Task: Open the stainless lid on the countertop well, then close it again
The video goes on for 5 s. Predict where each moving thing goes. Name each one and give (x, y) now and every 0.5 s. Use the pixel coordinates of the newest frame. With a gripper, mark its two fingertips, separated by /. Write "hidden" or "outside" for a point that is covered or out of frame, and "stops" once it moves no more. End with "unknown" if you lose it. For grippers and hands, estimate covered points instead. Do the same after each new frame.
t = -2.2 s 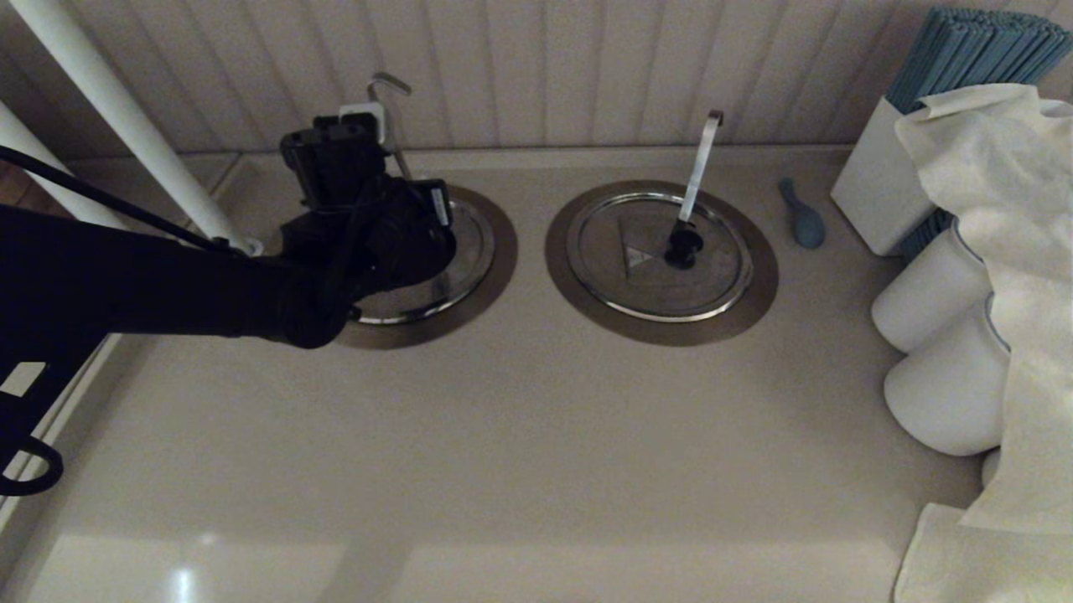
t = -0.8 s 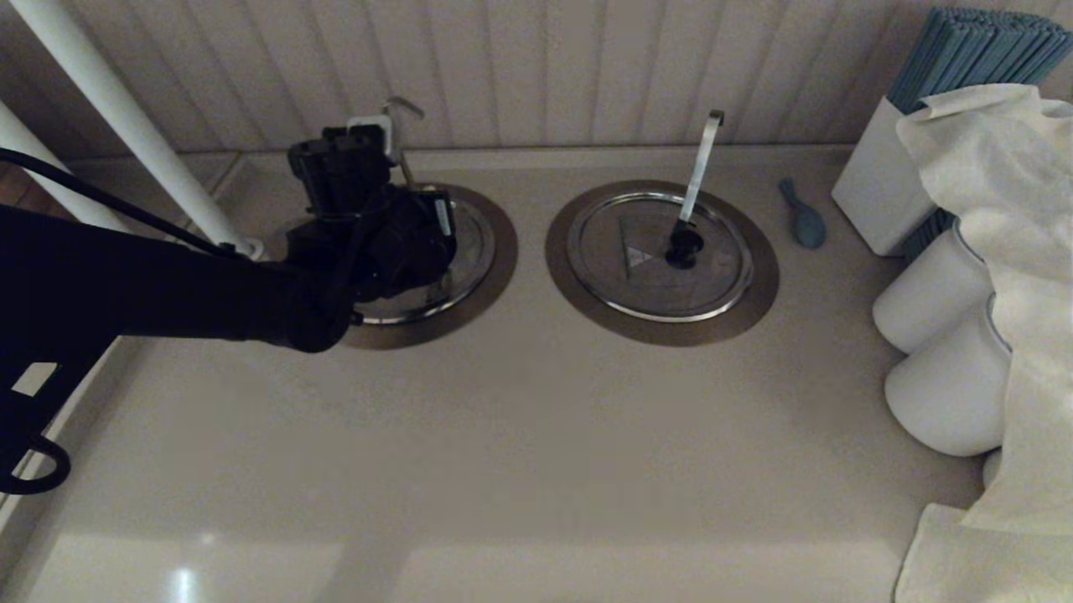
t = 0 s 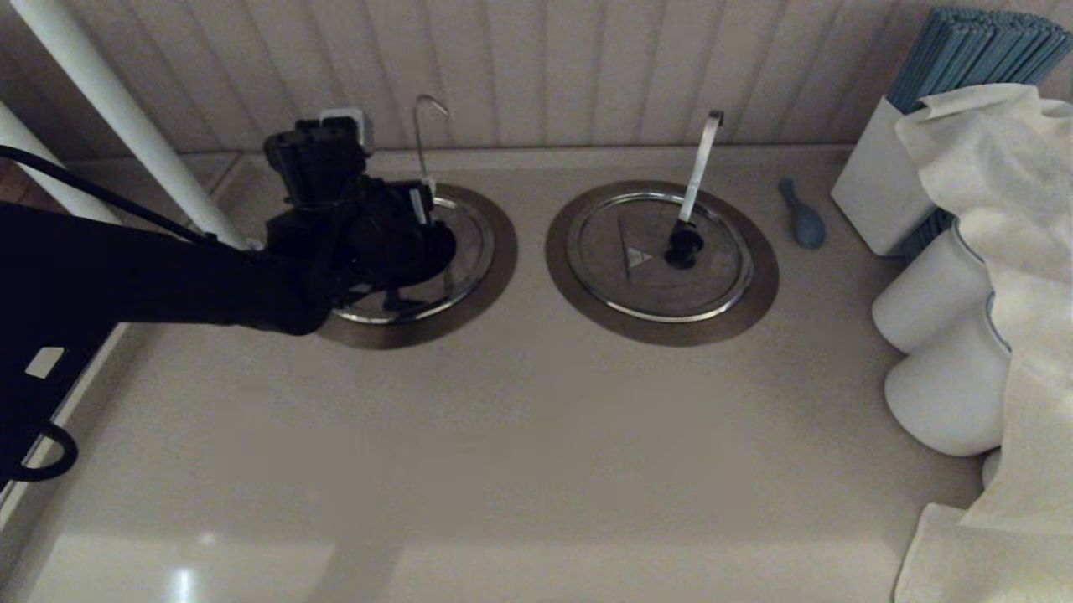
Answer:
robot's left gripper: (365, 189)/(429, 183) (365, 180)/(433, 172) (388, 184)/(460, 176) (308, 152)/(387, 133) (207, 188)/(278, 135) (218, 258)/(286, 197) (235, 279)/(302, 223) (241, 279)/(307, 223) (246, 277)/(309, 220) (246, 291)/(302, 230) (254, 284)/(302, 221)

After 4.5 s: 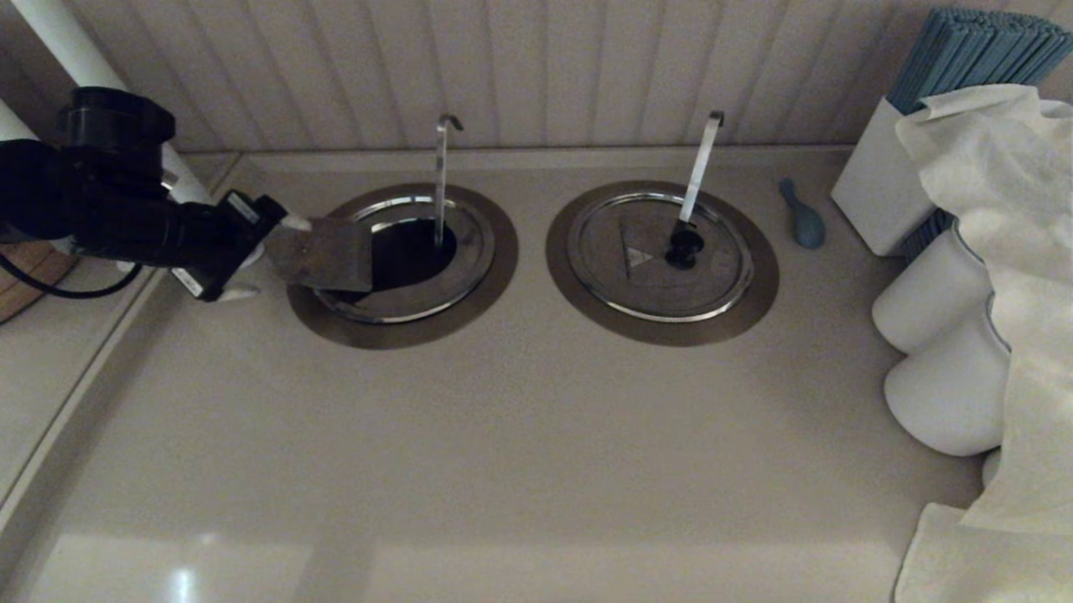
hinged stainless lid with black knob: (322, 253) (322, 253) (322, 253) (322, 253) (322, 251) (327, 244) (333, 238) (341, 234) (348, 232) (355, 230) (359, 230)
robot's left gripper: (247, 291)/(303, 231) (254, 283)/(302, 221) (270, 277)/(307, 209) (270, 271)/(306, 202) (273, 260)/(307, 188) (287, 246)/(320, 172) (296, 234)/(330, 158) (311, 232)/(347, 155) (338, 232)/(375, 156) (355, 234)/(394, 157) (360, 233)/(401, 159)

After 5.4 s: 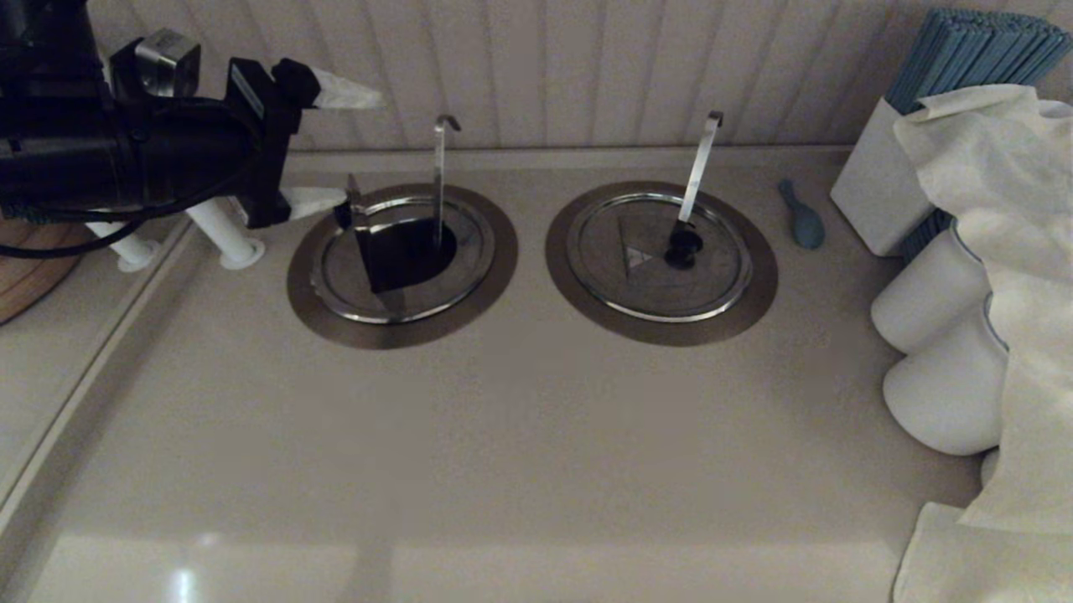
hinged stainless lid with black knob: (359, 230) (359, 230) (359, 230) (360, 230) (361, 230) (373, 235) (414, 253) stops
robot's left gripper: (341, 196)/(380, 107) (349, 224)/(393, 151) (349, 224)/(392, 151) (313, 208)/(357, 134) (338, 238)/(382, 175) (361, 250)/(406, 188) (374, 254)/(419, 192) (358, 258)/(415, 212) (280, 226)/(348, 213) (152, 231)/(157, 231) outside

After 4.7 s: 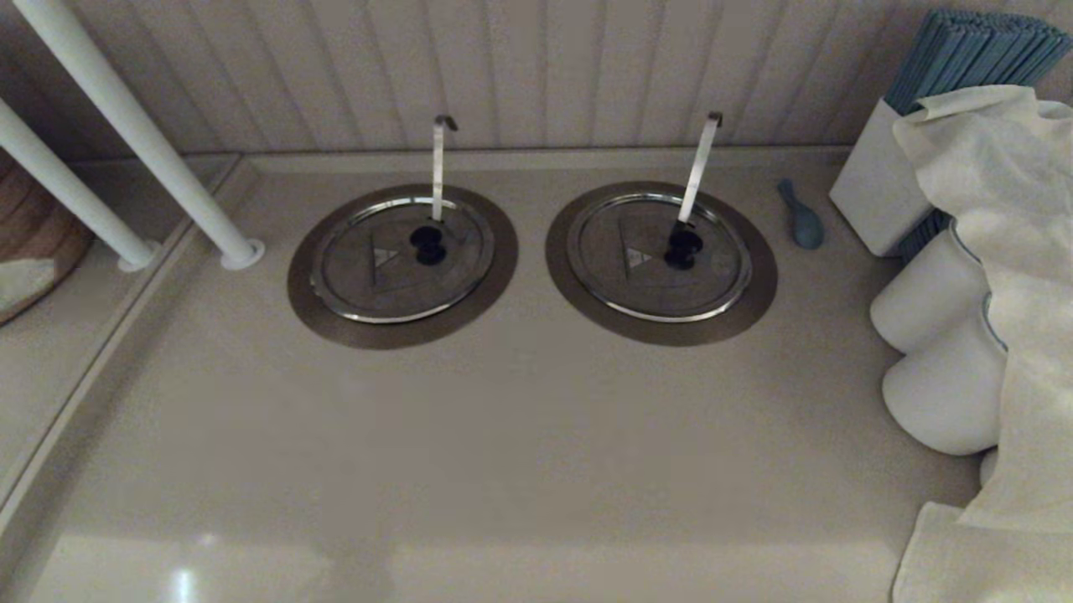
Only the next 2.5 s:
robot's left gripper: (39, 273)/(44, 274) outside outside outside outside outside

